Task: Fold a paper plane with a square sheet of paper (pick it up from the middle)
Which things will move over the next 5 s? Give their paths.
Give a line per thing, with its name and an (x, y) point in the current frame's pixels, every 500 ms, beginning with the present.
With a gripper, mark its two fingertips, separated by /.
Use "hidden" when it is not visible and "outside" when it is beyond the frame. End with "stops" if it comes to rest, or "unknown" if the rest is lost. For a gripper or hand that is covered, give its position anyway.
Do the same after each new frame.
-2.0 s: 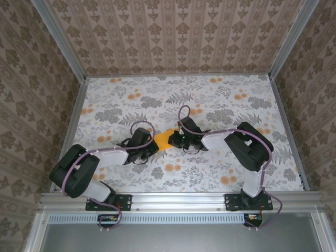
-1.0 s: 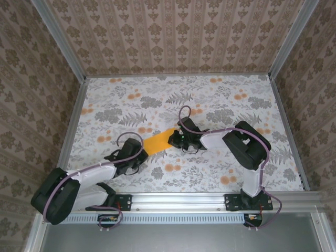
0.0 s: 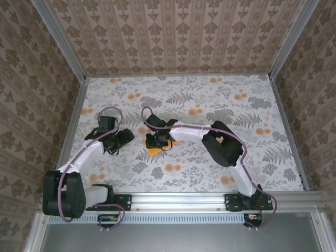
orange folded paper: (161, 142) (166, 145) (170, 146) (171, 147) (174, 148) stops
robot's left gripper: (120, 145)/(130, 137) (121, 147)/(133, 139) (134, 149)/(147, 143) (140, 151)/(153, 145) (150, 154)/(160, 149) (160, 160)/(166, 157) (162, 162)/(168, 158) (163, 163)/(169, 160) stops
robot's right gripper: (149, 146)/(152, 146) (170, 160)/(173, 159) (171, 152)/(175, 152) (172, 157)/(176, 157) (175, 148)/(179, 149) (179, 151)/(183, 152) stops

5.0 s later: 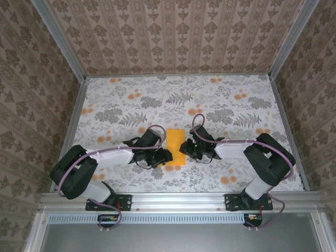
robot's left gripper: (164, 163)/(171, 160) (165, 163)/(172, 159) (165, 163)/(173, 159) (164, 163)/(172, 159) (166, 162)/(173, 159) (170, 159)/(176, 156) (173, 156)/(179, 153) (174, 153)/(180, 151) (175, 153)/(178, 152) (176, 153)/(178, 152) (178, 152)/(180, 151)

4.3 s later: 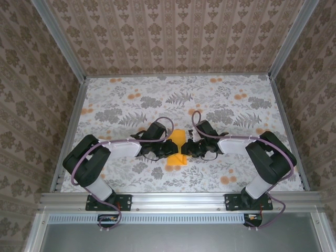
robot's right gripper: (181, 153)/(183, 154) (183, 152)/(184, 152) (185, 151)/(186, 151) (185, 151)/(186, 151) (185, 151)/(186, 151) (185, 151)/(186, 151) (185, 151)/(186, 151) (185, 151)/(186, 151) (185, 151)/(186, 151) (187, 149)/(188, 150) (183, 161)/(184, 161)

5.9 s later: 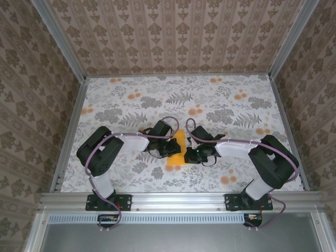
robot's left gripper: (178, 153)/(180, 152) (179, 153)/(180, 152) (178, 153)/(180, 152) (178, 153)/(180, 152) (179, 152)/(180, 152) (181, 150)/(181, 150) (181, 154)/(181, 154) (180, 155)/(181, 154) (173, 150)/(174, 150) (164, 145)/(165, 145) (170, 147)/(171, 147)
robot's right gripper: (185, 161)/(186, 162) (183, 161)/(184, 161) (186, 164)/(187, 164) (183, 158)/(183, 158) (184, 160)/(184, 160) (184, 160)/(184, 160) (185, 160)/(185, 160) (185, 161)/(185, 161) (185, 161)/(185, 161) (186, 161)/(186, 161) (181, 154)/(182, 154)

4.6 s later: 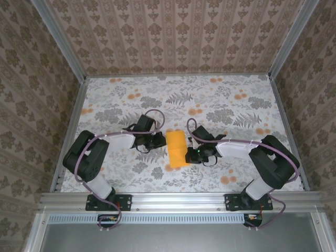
orange folded paper: (177, 149) (177, 149) (178, 149) (178, 149) (178, 149) (177, 149) (176, 149) (176, 149) (177, 148) (177, 148) (171, 144)
robot's left gripper: (164, 144)/(165, 144) (172, 148)/(172, 148) (174, 151)/(174, 151) (173, 151)/(174, 151) (173, 152)/(173, 152) (172, 151)/(173, 151) (164, 144)/(172, 141) (159, 152)/(170, 147) (166, 150)/(174, 146) (172, 149)/(179, 145) (175, 148)/(178, 147)
robot's right gripper: (187, 161)/(187, 161) (181, 155)/(181, 155) (179, 156)/(179, 156) (180, 157)/(181, 157) (186, 160)/(187, 160) (194, 163)/(195, 164) (184, 150)/(190, 151) (179, 150)/(183, 151) (184, 148)/(184, 148) (184, 148)/(185, 148) (186, 138)/(193, 142)

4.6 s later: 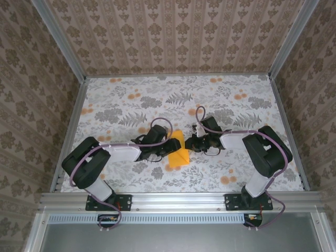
orange folded paper: (177, 148) (169, 143) (162, 138) (154, 133) (164, 134) (175, 136) (178, 137) (178, 138) (179, 139) (179, 141) (180, 143)
robot's left gripper: (173, 149)/(179, 146) (176, 146)/(178, 146) (171, 136)/(172, 136) (160, 126)/(161, 127) (169, 133)/(170, 134) (176, 136)/(181, 138) (175, 120)/(187, 119) (140, 129)/(157, 125) (131, 135)/(147, 129) (138, 136)/(153, 129) (167, 135)/(174, 133)
robot's right gripper: (184, 147)/(185, 148) (189, 134)/(197, 138) (200, 129)/(211, 135) (201, 131)/(215, 137) (212, 130)/(226, 137) (215, 129)/(229, 137) (210, 131)/(223, 138) (172, 134)/(181, 135) (162, 145)/(170, 145) (169, 152)/(177, 152) (189, 146)/(198, 149)

